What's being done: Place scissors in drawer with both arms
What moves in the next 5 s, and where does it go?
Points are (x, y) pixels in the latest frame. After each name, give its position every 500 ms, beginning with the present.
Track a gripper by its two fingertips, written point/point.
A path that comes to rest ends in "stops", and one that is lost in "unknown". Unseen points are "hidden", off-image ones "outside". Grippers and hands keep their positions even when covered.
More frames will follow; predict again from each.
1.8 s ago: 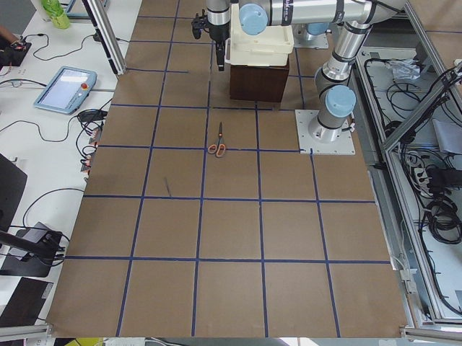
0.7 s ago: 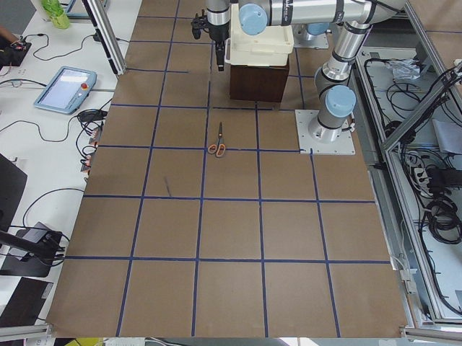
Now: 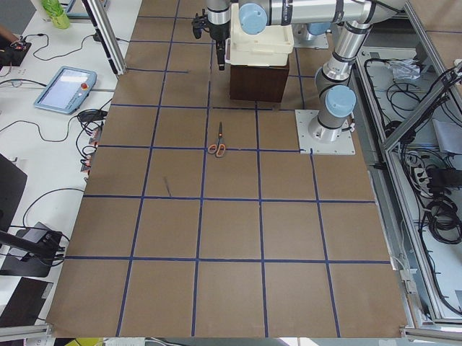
robot's left gripper: (222, 70)/(221, 56) (222, 71)/(221, 57) (221, 80)/(220, 66) (215, 105)/(215, 90) (213, 119)/(211, 105) (210, 134)/(208, 122) (213, 135)/(206, 124) (221, 133)/(207, 126) (222, 134)/(206, 129) (220, 137)/(205, 132) (225, 137)/(210, 133)
robot's right gripper: (203, 0)/outside (198, 16)/(192, 8) (198, 30)/(188, 23) (202, 41)/(190, 36) (208, 42)/(196, 38) (213, 41)/(201, 37) (219, 46)/(204, 44) (223, 45)/(206, 46) (226, 46)/(210, 49) (228, 46)/(212, 50) (229, 47)/(213, 51)

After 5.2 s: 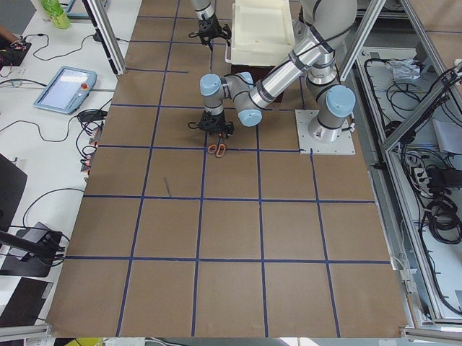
orange-handled scissors: (218, 143) (215, 142) (212, 142) (208, 140) (201, 131) (195, 123) (193, 113) (197, 102) (199, 93) stops
wooden drawer with white handle: (243, 54) (243, 54) (243, 54) (243, 54) (243, 54) (243, 54) (242, 54) (240, 54) (239, 54) (236, 54) (229, 54)
robot's left gripper: (227, 137)/(212, 133) (226, 137)/(214, 134) (221, 136)/(216, 135) (213, 134)/(210, 133) (207, 128)/(204, 127) (200, 119)/(197, 117) (201, 104)/(198, 103) (207, 90)/(203, 89) (209, 88)/(205, 87) stops
robot's right gripper: (229, 47)/(214, 51) (228, 48)/(213, 52) (227, 49)/(212, 54) (227, 49)/(212, 54) (227, 50)/(212, 54) (226, 49)/(210, 53) (222, 50)/(206, 53) (222, 50)/(206, 53) (222, 50)/(206, 54) (218, 50)/(202, 53) (215, 50)/(199, 52)

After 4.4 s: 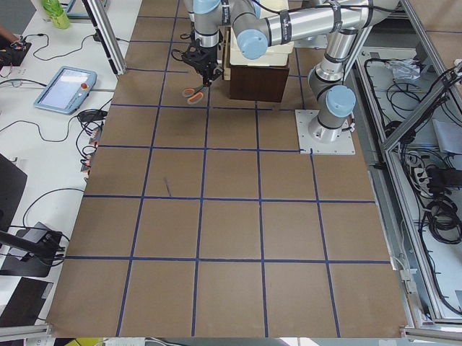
wooden drawer with white handle: (238, 54) (231, 54) (224, 54) (219, 54) stops
robot's right gripper: (219, 50)/(203, 53) (216, 50)/(200, 52) (212, 51)/(195, 52) (209, 51)/(193, 53) (207, 50)/(191, 51) (203, 51)/(186, 52) (201, 50)/(184, 51) (199, 49)/(182, 49) (197, 49)/(181, 49) (198, 34)/(181, 33) (206, 5)/(189, 3)

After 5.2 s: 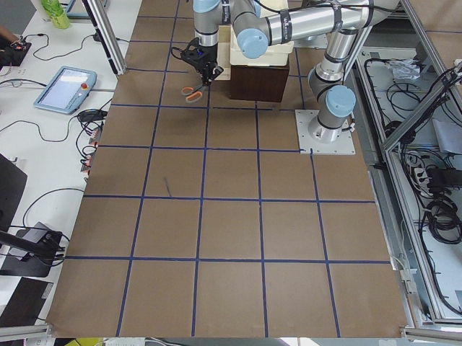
orange-handled scissors: (199, 90) (202, 74) (206, 59) (207, 49) (204, 46) (203, 43) (207, 43) (211, 43) (210, 45) (210, 48) (213, 50)
robot's left gripper: (208, 84)/(205, 82) (208, 69)/(204, 68) (212, 50)/(208, 49) (214, 44)/(210, 44) (208, 41)/(205, 40) (208, 34)/(205, 33) (211, 33)/(208, 34) (214, 35)/(211, 35) (212, 39)/(209, 39) (213, 41)/(210, 42) (216, 43)/(213, 44)

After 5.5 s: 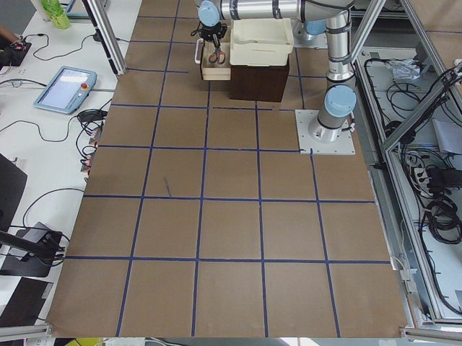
robot's left gripper: (219, 45)/(216, 46) (219, 47)/(216, 48) (218, 50)/(215, 50) (218, 50)/(215, 51) (219, 50)/(216, 51) (219, 50)/(216, 51) (222, 46)/(216, 48) (227, 39)/(211, 44) (226, 36)/(209, 38) (219, 39)/(202, 38) (208, 51)/(193, 42)

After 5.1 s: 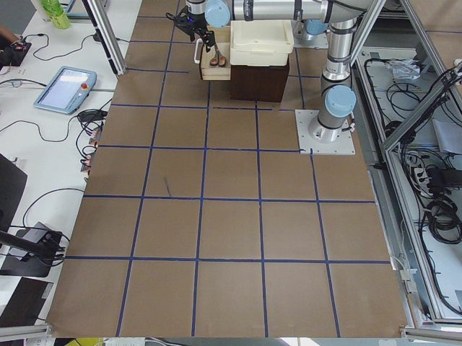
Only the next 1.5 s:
robot's left gripper: (206, 54)/(193, 43) (203, 62)/(194, 51) (212, 64)/(203, 53) (215, 68)/(207, 57)

